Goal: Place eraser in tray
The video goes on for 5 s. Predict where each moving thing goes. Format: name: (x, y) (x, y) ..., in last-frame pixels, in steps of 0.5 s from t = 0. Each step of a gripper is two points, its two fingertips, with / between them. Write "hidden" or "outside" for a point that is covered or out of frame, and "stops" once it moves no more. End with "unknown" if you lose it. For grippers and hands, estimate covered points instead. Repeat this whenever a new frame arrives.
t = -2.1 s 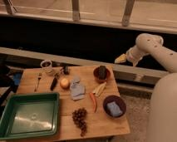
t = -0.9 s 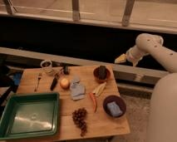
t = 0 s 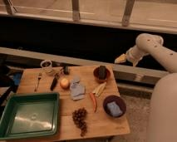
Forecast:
robot's right gripper: (118, 62)/(134, 65) (112, 62)/(128, 63) (98, 63)/(114, 62) (96, 64)/(112, 62) (93, 69)/(107, 66) (94, 71)/(108, 69) (96, 70)/(110, 70) (96, 70)/(109, 69) (94, 68)/(108, 68) (92, 68)/(106, 67) (94, 70)/(104, 69)

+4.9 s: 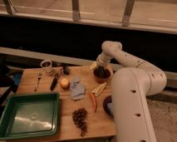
black eraser: (101, 72) (101, 73) (100, 72) (98, 71) (89, 77) (88, 78) (77, 82) (66, 85) (58, 88) (51, 91) (49, 94)
robot's right gripper: (93, 69)/(105, 68) (97, 70)/(101, 69) (100, 66)/(100, 66) (97, 65)/(97, 65) (87, 70)/(88, 70) (86, 71)/(87, 71) (75, 75)/(76, 74) (60, 80)/(61, 79) (57, 81)/(58, 80) (48, 84)/(49, 83) (39, 91)/(39, 90)

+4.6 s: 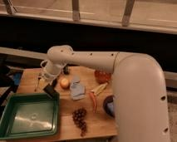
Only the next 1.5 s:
black eraser: (50, 91) (49, 95) (47, 99) (46, 102)
robot's right gripper: (45, 85)/(46, 85) (38, 93)/(39, 91) (37, 101)/(44, 93) (36, 104)/(46, 92)

